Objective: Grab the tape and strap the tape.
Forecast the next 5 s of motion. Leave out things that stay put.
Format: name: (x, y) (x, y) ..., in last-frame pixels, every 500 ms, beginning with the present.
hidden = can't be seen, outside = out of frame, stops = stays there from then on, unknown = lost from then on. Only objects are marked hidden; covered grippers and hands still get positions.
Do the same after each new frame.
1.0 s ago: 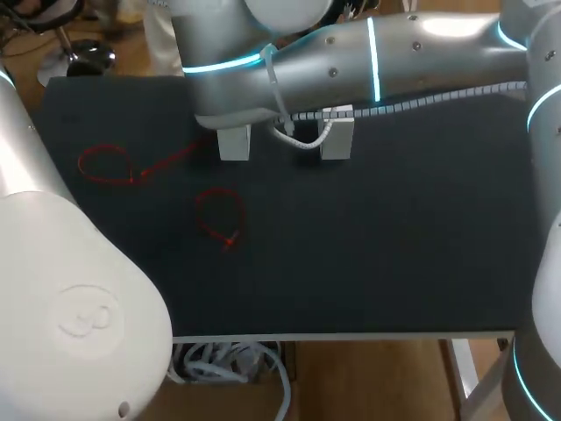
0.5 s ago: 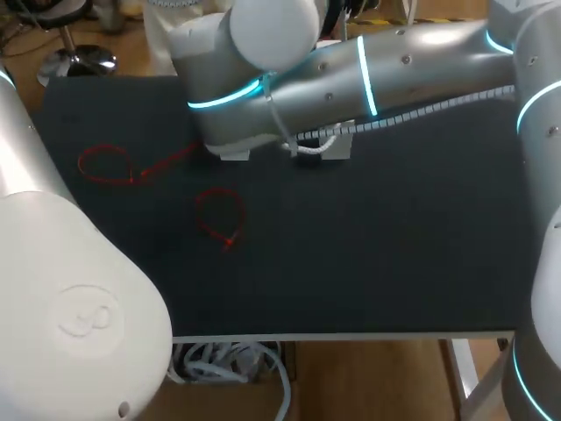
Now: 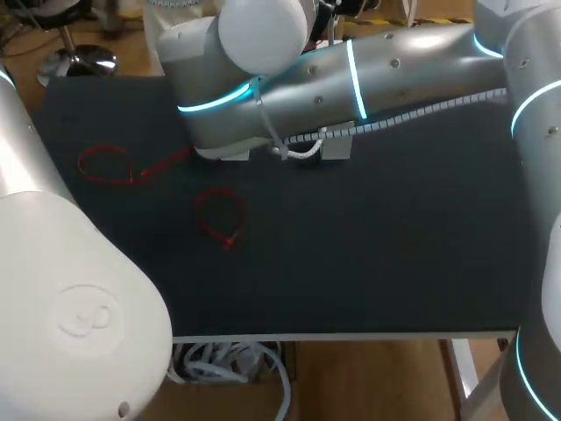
robot's right gripper: outside outside outside outside outside outside outside outside (273, 1) outside outside

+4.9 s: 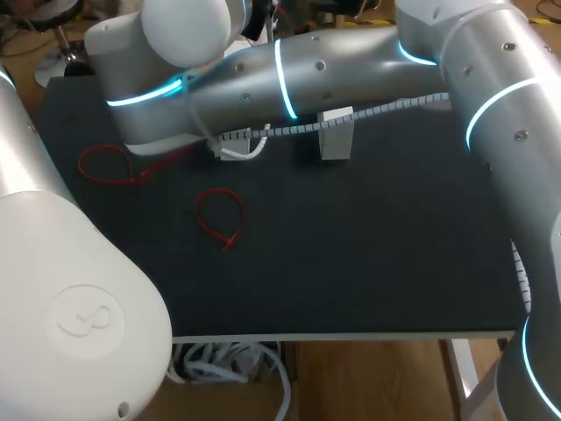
red zip tie: (266, 25) (266, 24) (265, 24) (265, 24) (268, 21) (274, 22) hidden hidden (261, 16) (256, 17) (252, 18)
robot's right gripper: outside outside outside outside outside outside (272, 18) (342, 26) (360, 23) stops

